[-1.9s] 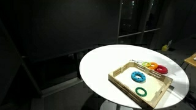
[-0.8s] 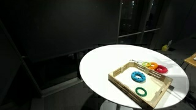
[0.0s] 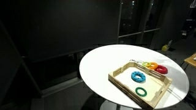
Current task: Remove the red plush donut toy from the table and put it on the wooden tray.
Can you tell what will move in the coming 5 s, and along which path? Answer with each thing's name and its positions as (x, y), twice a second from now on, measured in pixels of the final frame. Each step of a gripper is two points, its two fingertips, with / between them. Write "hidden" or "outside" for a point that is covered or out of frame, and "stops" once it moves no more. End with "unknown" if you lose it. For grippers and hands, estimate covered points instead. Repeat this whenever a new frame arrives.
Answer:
gripper: (195, 39)/(184, 39) (185, 45)/(175, 46) (185, 45)/(174, 47) (182, 49)/(171, 51) (176, 56)/(166, 58) (175, 62)/(165, 63) (174, 65)/(164, 67) (172, 66)/(162, 67) (171, 66)/(161, 67) (171, 67)/(161, 69) (169, 68)/(162, 69)

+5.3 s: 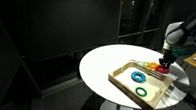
red plush donut toy: (162, 69) (162, 68) (163, 65) (163, 62) (156, 63) (150, 65) (145, 68) (142, 70) (142, 71) (141, 73) (141, 73)
gripper: (167, 68)/(163, 69) (166, 67)/(163, 68) (168, 64)/(165, 65) (169, 61)/(165, 62) (161, 62)/(158, 63) (155, 65)/(151, 66) (150, 68)/(147, 69) (147, 70)/(143, 71) (149, 69)/(142, 71) (153, 65)/(144, 67) (162, 59)/(152, 61)

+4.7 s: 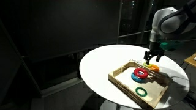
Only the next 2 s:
gripper: (157, 62)/(147, 65) (168, 56)/(158, 59) (178, 49)/(169, 53) (185, 39)/(175, 42) (191, 32)/(182, 34)

